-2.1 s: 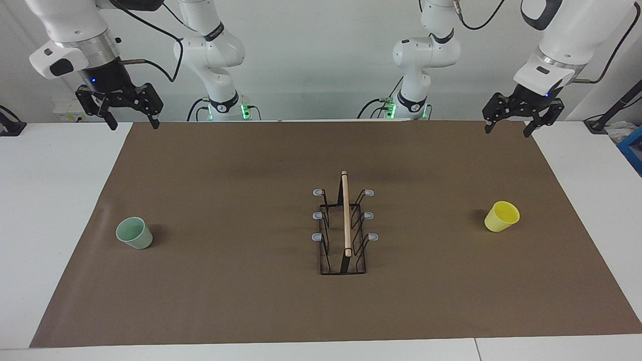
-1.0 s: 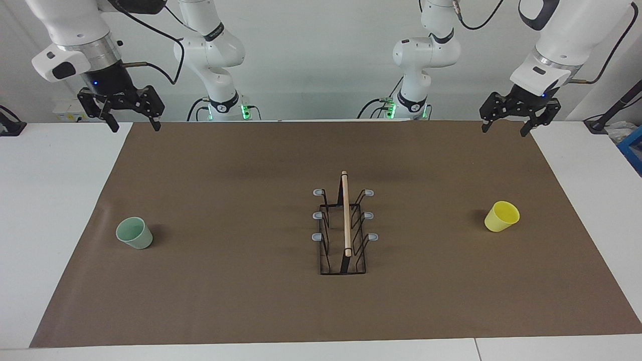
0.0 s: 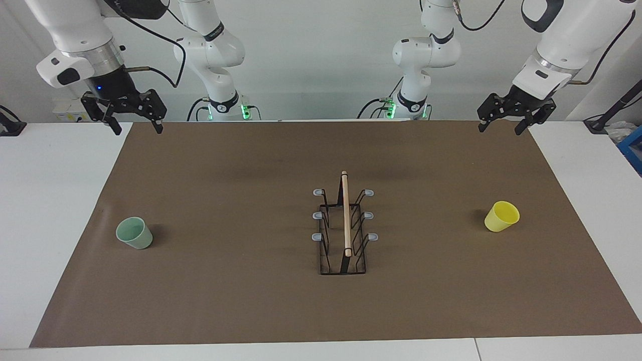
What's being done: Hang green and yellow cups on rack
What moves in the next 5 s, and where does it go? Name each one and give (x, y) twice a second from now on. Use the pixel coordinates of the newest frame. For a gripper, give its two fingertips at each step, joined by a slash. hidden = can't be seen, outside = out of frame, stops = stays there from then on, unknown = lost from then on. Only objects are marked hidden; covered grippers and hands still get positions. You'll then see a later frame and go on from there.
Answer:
robot's left gripper: (483, 129)/(517, 131) (493, 140)/(519, 136) (508, 162)/(518, 148) (524, 180)/(521, 157) (532, 200)/(522, 174) (540, 225)/(525, 198) (538, 230)/(521, 205) (525, 226)/(509, 203) (522, 230)/(502, 208) (517, 230)/(495, 210) (511, 232)/(489, 212)
robot's right gripper: (120, 132)/(159, 131) (120, 132)/(159, 131) (132, 139)/(170, 137) (141, 164)/(178, 160) (131, 171)/(162, 155) (143, 176)/(163, 155) (153, 194)/(165, 172) (155, 214)/(162, 191) (161, 226)/(166, 204) (161, 236)/(164, 214) (153, 241)/(156, 219)

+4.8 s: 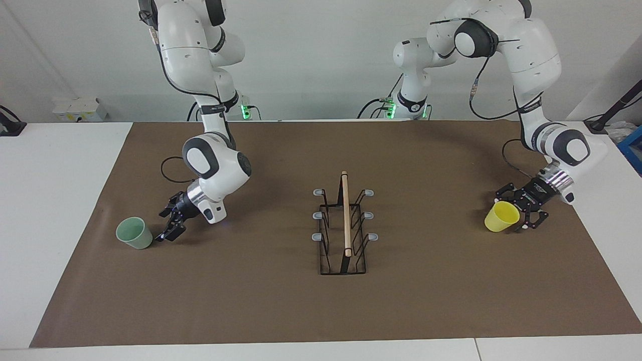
green cup: (133, 233) (133, 233) (133, 233) (133, 233) (133, 232) (132, 231) (131, 230) (131, 230) (133, 230) (137, 226) (181, 212)
yellow cup: (502, 217) (501, 217) (500, 217) (512, 218) (518, 219) (512, 209) (496, 192) (458, 189) (415, 192) (390, 187) (383, 184)
robot's left gripper: (515, 231)/(493, 211) (507, 234)/(485, 214) (503, 233)/(485, 216) (513, 234)/(497, 219) (522, 239)/(507, 223) (515, 227)/(508, 212) (497, 210)/(499, 196) (457, 203)/(467, 194) (405, 205)/(420, 202) (381, 196)/(399, 198) (374, 193)/(392, 196)
robot's right gripper: (157, 239)/(160, 217) (150, 245)/(152, 222) (148, 245)/(148, 223) (142, 244)/(143, 222) (138, 245)/(138, 224) (135, 245)/(135, 224) (134, 245)/(135, 226) (134, 244)/(133, 229) (135, 245)/(134, 230) (141, 241)/(144, 226) (183, 226)/(191, 211)

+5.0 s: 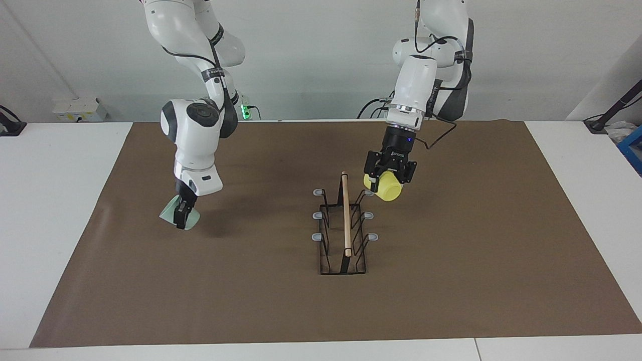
green cup: (180, 213) (206, 202) (231, 189) (250, 180) (258, 173) (262, 167) (277, 165) (285, 172) (295, 174) (303, 175) (310, 178)
yellow cup: (383, 185) (380, 184) (380, 184) (383, 186) (381, 188) (376, 193) (373, 195) (368, 190) (365, 189) (363, 198) (363, 198)
robot's left gripper: (375, 193)/(392, 196) (372, 191)/(389, 196) (370, 191)/(386, 197) (373, 192)/(391, 199) (371, 195)/(389, 203) (366, 200)/(383, 207) (363, 203)/(380, 209) (360, 197)/(377, 203) (358, 195)/(374, 201) (357, 197)/(383, 199) (390, 191)/(422, 187)
robot's right gripper: (182, 226)/(189, 211) (204, 214)/(215, 199) (224, 203)/(237, 187) (248, 193)/(261, 176) (257, 188)/(270, 169) (263, 179)/(277, 159) (277, 179)/(290, 160) (286, 182)/(299, 164) (297, 185)/(310, 167) (301, 185)/(315, 167) (309, 189)/(323, 172)

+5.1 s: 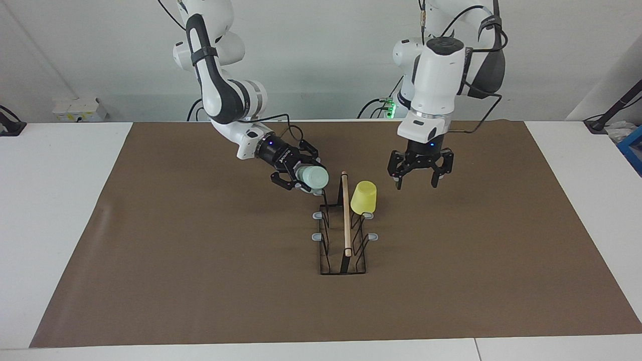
green cup: (312, 178) (315, 185) (320, 191) (321, 192) (322, 199) stops
robot's left gripper: (401, 187)/(434, 185) (460, 167)/(495, 169) (475, 149)/(511, 152) (477, 143)/(513, 146) stops
robot's right gripper: (311, 189)/(325, 172) (314, 196)/(328, 178) (319, 201)/(332, 183) (320, 203)/(333, 186) (316, 205)/(333, 181) (310, 209)/(329, 186) (306, 212)/(326, 190) (307, 211)/(327, 190) (306, 208)/(327, 188) (301, 200)/(325, 182) (287, 200)/(312, 183)

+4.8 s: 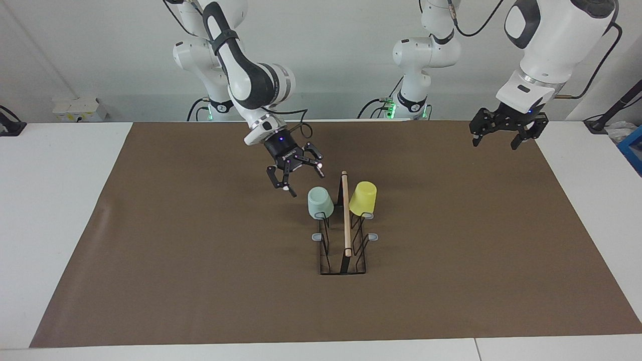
robot's right gripper: (297, 196)/(322, 179) (272, 206)/(298, 191) (254, 215)/(276, 203) (248, 217)/(268, 206) (232, 224)/(248, 214) (239, 224)/(254, 210) (242, 221)/(263, 200) (225, 209)/(247, 186) (208, 188)/(233, 168) (191, 168)/(218, 152) (174, 146)/(205, 137)

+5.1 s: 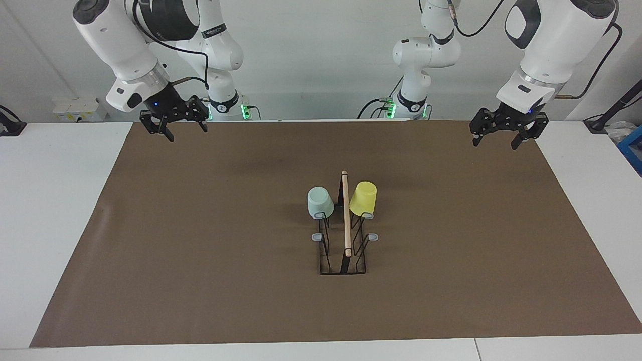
robot's right gripper: (174, 139)/(205, 130) (162, 117)/(195, 109) (152, 99)/(186, 92) (140, 93)/(175, 86) (127, 104)/(163, 96) (131, 120)/(166, 112) (134, 117)/(169, 112) (131, 119)/(167, 114) (127, 121)/(164, 116) (127, 126)/(163, 122) (129, 129)/(165, 125)

